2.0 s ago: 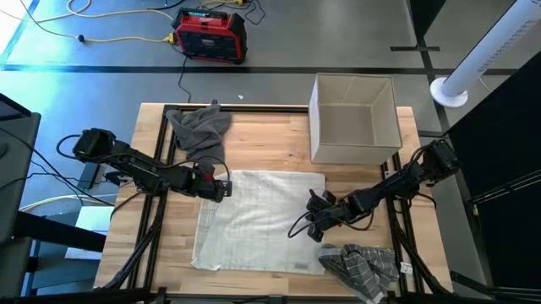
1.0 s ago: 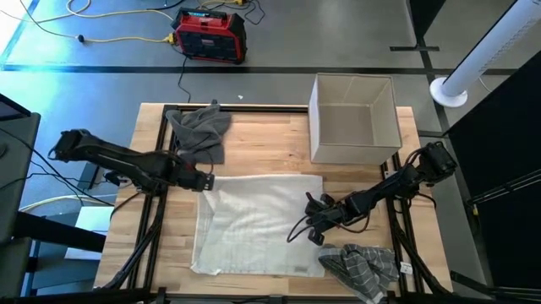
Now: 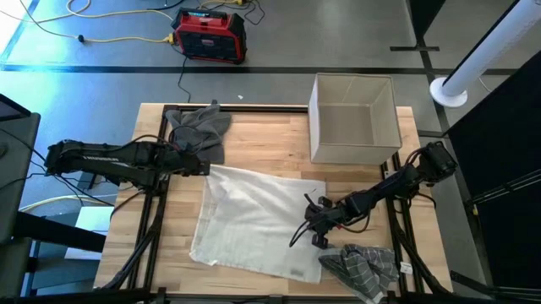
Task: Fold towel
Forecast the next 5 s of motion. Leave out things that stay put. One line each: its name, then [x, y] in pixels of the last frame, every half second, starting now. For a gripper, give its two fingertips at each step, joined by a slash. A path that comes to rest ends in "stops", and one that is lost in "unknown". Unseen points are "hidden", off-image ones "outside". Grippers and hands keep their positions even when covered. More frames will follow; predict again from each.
left gripper: [205, 168]/[205, 171] [209, 175]/[205, 181] [213, 181]/[206, 192] [216, 185]/[207, 198] [216, 188]/[207, 199] [214, 192]/[207, 200] [213, 193]/[208, 199] [212, 195]/[209, 198] [208, 195]/[205, 198] [203, 195]/[200, 197] [203, 193]/[198, 198]

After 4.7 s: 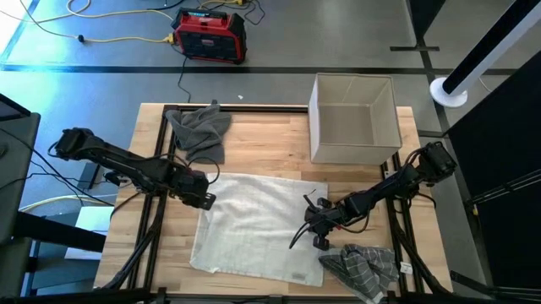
left gripper: [201, 194]/[199, 197] [204, 193]/[198, 199] [206, 193]/[197, 202] [208, 196]/[196, 208] [208, 198]/[198, 209] [206, 201]/[201, 207] [208, 197]/[201, 206] [211, 193]/[200, 204] [213, 188]/[199, 203] [224, 188]/[208, 204] [229, 190]/[211, 204]
right gripper: [318, 222]/[320, 225] [318, 222]/[320, 225] [318, 222]/[320, 225] [318, 222]/[320, 225] [318, 222]/[320, 225] [318, 222]/[320, 225] [321, 221]/[325, 227] [325, 220]/[333, 230] [330, 219]/[340, 233] [349, 243]/[364, 253] [352, 235]/[357, 239]

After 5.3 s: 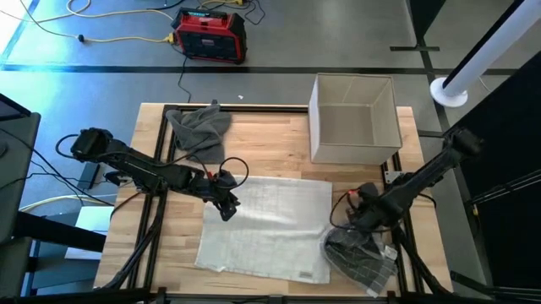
white towel: [266, 228] [266, 228] [265, 221] [265, 221] [265, 221] [265, 221] [264, 241] stops
gray plaid towel: [362, 255] [364, 245] [367, 229] [362, 214] stops
left gripper: [230, 190]/[212, 203] [230, 190]/[212, 203] [230, 190]/[212, 203] [223, 196]/[206, 209] [216, 193]/[200, 208] [207, 212]/[203, 215] [204, 226]/[200, 229] [211, 195]/[196, 207] [213, 187]/[195, 200] [212, 187]/[197, 197] [210, 186]/[200, 193]
right gripper: [358, 219]/[361, 221] [336, 244]/[346, 253] [334, 225]/[338, 230] [338, 206]/[342, 211] [336, 198]/[344, 212] [320, 215]/[325, 222] [326, 235]/[329, 239] [326, 197]/[335, 209] [322, 188]/[332, 201] [321, 190]/[328, 198] [322, 193]/[326, 196]

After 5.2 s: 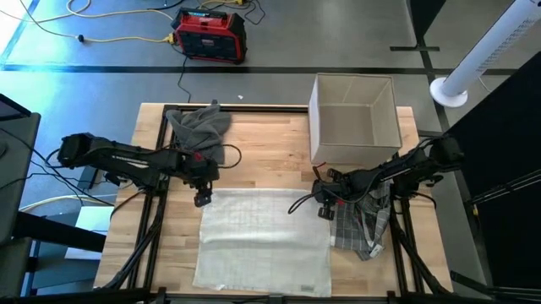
white towel: [264, 241] [263, 241] [265, 225] [266, 227] [266, 229] [266, 231] [265, 233] [262, 233] [259, 228] stops
left gripper: [210, 186]/[202, 191] [208, 189]/[205, 191] [211, 180]/[208, 182] [208, 199]/[205, 201] [205, 219]/[202, 221] [203, 230]/[200, 232] [203, 230]/[199, 232] [215, 223]/[200, 233] [213, 220]/[198, 231] [210, 216]/[195, 226] [202, 221]/[187, 231]
right gripper: [323, 193]/[325, 196] [323, 194]/[325, 197] [322, 182]/[325, 185] [324, 208]/[327, 210] [327, 233]/[329, 236] [328, 247]/[331, 250] [328, 245]/[333, 249] [318, 222]/[330, 235] [313, 198]/[324, 211] [310, 191]/[320, 205] [309, 203]/[317, 212]

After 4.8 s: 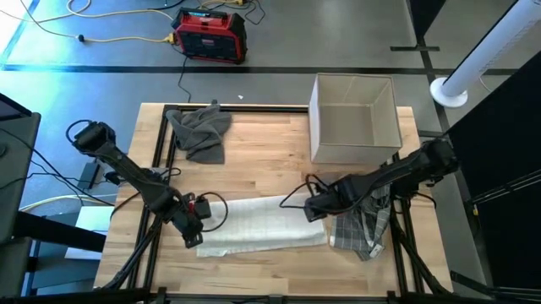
white towel: [260, 225] [260, 225] [270, 220] [265, 218] [260, 216] [260, 216] [260, 216] [260, 216] [260, 215] [260, 211] [260, 208]
left gripper: [204, 220]/[188, 230] [200, 222]/[185, 234] [201, 222]/[185, 237] [215, 219]/[199, 231] [227, 206]/[211, 221] [227, 206]/[211, 221] [216, 209]/[199, 224] [228, 203]/[215, 214] [234, 199]/[225, 205] [233, 195]/[227, 199] [232, 191]/[229, 193]
right gripper: [309, 198]/[320, 212] [310, 209]/[314, 212] [314, 195]/[317, 198] [299, 190]/[302, 193] [257, 201]/[260, 203] [247, 199]/[251, 203] [270, 187]/[283, 199] [277, 192]/[288, 202] [283, 197]/[291, 206] [285, 203]/[291, 209] [288, 209]/[291, 212]

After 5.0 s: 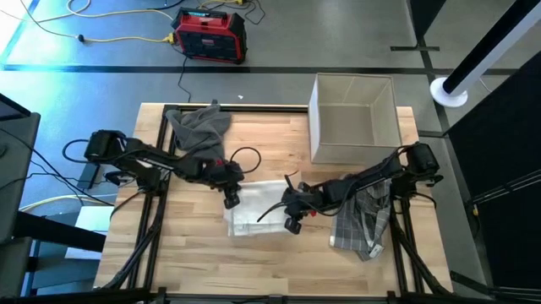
white towel: [260, 208] [260, 206] [262, 200] [271, 165] [272, 150] stops
gray plaid towel: [360, 216] [360, 216] [360, 216] [360, 216] [360, 216] [360, 216] [360, 216] [360, 216] [356, 215] [304, 234] [283, 209]
left gripper: [232, 191]/[229, 193] [238, 190]/[225, 198] [243, 191]/[239, 194] [254, 159]/[251, 162] [257, 144]/[245, 152] [247, 166]/[230, 175] [246, 179]/[229, 188] [247, 181]/[230, 191] [247, 182]/[230, 191] [239, 183]/[222, 192] [239, 185]/[222, 194]
right gripper: [288, 209]/[291, 212] [300, 198]/[309, 211] [314, 186]/[324, 197] [317, 185]/[328, 195] [320, 198]/[331, 204] [343, 213]/[359, 223] [349, 228]/[368, 239] [356, 242]/[364, 247] [346, 234]/[349, 236] [307, 176]/[309, 178] [303, 171]/[305, 173]

